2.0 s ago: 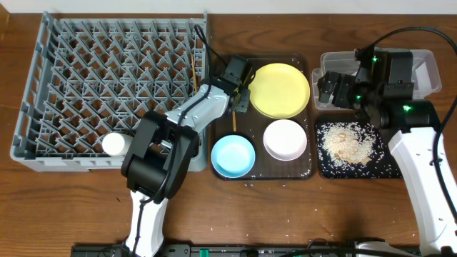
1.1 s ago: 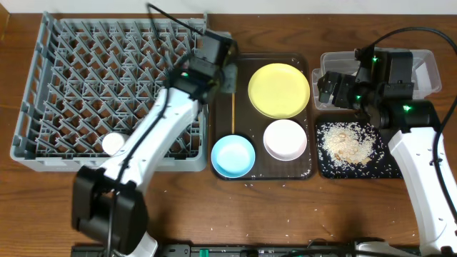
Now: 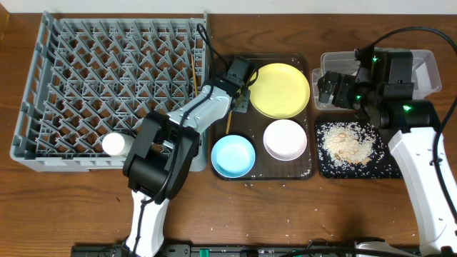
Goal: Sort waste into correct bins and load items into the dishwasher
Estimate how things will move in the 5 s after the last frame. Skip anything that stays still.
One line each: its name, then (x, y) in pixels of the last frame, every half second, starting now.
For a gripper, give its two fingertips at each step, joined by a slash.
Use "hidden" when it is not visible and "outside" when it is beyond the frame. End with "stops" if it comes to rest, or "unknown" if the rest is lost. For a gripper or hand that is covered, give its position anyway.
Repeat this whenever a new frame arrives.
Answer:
wooden chopstick: (233, 96) (222, 75) (192, 97) (191, 104) stops
pinkish white bowl: (285, 140) (285, 140) (285, 140) (285, 140) (285, 140) (284, 140) (264, 125) (206, 96) (134, 84) (141, 83) (148, 84)
robot's left gripper: (232, 98)/(233, 99) (220, 75)/(221, 76) (191, 91)/(193, 91) (227, 90)/(240, 93) (260, 124)/(275, 131) (268, 133)/(274, 135) (265, 124)/(266, 124) (157, 85)/(158, 85) (118, 80)/(119, 80) (125, 79)/(126, 79) (134, 78)/(136, 78)

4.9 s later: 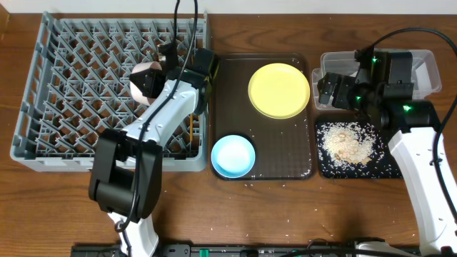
pinkish white bowl: (146, 84) (156, 86) (161, 90) (166, 94) (170, 97) (170, 97) (170, 97) (170, 97) hidden (170, 97) (170, 97)
light blue bowl: (233, 156) (233, 156) (233, 156) (233, 157) (239, 153) (251, 146) (251, 146) (254, 147) hidden (90, 87) (94, 85)
robot's left gripper: (133, 78)/(134, 78) (144, 80)/(150, 82) (173, 91)/(186, 95) (223, 106)/(224, 107) (243, 148)/(244, 148) (257, 142)/(265, 145) (227, 133)/(239, 138) (240, 140)/(241, 141) (143, 89)/(144, 89) (73, 87)/(74, 87) (84, 87)/(85, 87)

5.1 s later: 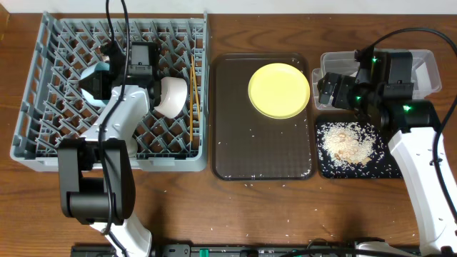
light blue bowl: (95, 84) (99, 84) (107, 86) (120, 90) (125, 91) (126, 91) hidden hidden (128, 92) stops
robot's left gripper: (82, 85)/(83, 85) (85, 83)/(86, 84) (94, 82)/(97, 82) (112, 82)/(125, 85) (156, 81)/(158, 81) (172, 87)/(173, 87) (160, 91)/(161, 91) (179, 93)/(182, 92) (128, 88)/(130, 87) (123, 85)/(124, 84) (110, 84)/(112, 83)

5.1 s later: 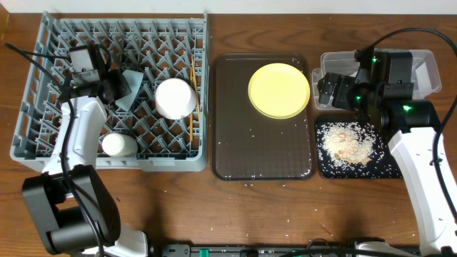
light blue bowl: (128, 91) (136, 98) (136, 99) (136, 99) (136, 98) (135, 98) (134, 97) (134, 97) hidden hidden hidden
robot's left gripper: (114, 85)/(115, 84) (130, 93)/(131, 93) (140, 84)/(141, 84) (138, 89)/(139, 89) (142, 94)/(143, 94) (153, 83)/(155, 83) (185, 95)/(187, 95) (167, 87)/(187, 88) (144, 108)/(177, 111) (158, 106)/(190, 111) (159, 108)/(191, 113)
robot's right gripper: (320, 84)/(354, 91) (320, 84)/(354, 91) (320, 84)/(354, 91) (320, 84)/(354, 91) (320, 84)/(354, 91) (320, 84)/(354, 91) (320, 84)/(354, 91) (320, 84)/(354, 91) (306, 78)/(333, 84) (291, 110)/(306, 119) (287, 122)/(287, 122)

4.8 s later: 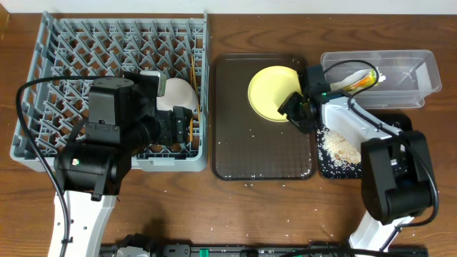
yellow plate: (278, 94) (267, 104) (256, 98) (207, 105) hidden hidden hidden (85, 99) stops
robot's left gripper: (159, 108)/(191, 112) (162, 104)/(197, 109) (203, 99)/(230, 111) (204, 101)/(207, 102) (91, 67)/(96, 68) (83, 71)/(87, 72) (88, 71)/(104, 75) (74, 62)/(113, 63) (116, 83)/(156, 88) (146, 99)/(186, 108) (134, 101)/(177, 108)
robot's right gripper: (282, 110)/(294, 122) (295, 114)/(295, 114) (279, 92)/(279, 92) (256, 101)/(265, 94) (261, 95)/(281, 89) (261, 97)/(282, 92) (262, 97)/(283, 91) (269, 98)/(293, 94) (279, 99)/(304, 95) (274, 100)/(305, 91) (274, 100)/(305, 92)

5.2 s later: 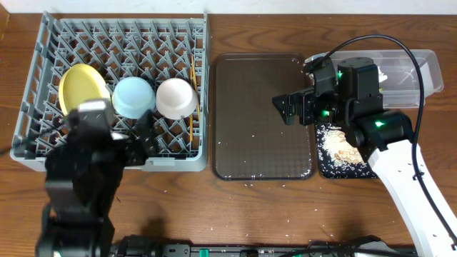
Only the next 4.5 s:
robot's left gripper: (105, 115)/(149, 112) (111, 140)/(149, 136) (122, 147)/(157, 143) stops
robot's right gripper: (274, 100)/(305, 92) (274, 100)/(305, 92) (274, 100)/(306, 92) (274, 100)/(306, 92) (289, 91)/(325, 83) (342, 131)/(384, 131) (343, 138)/(384, 138) (334, 146)/(372, 146) stops

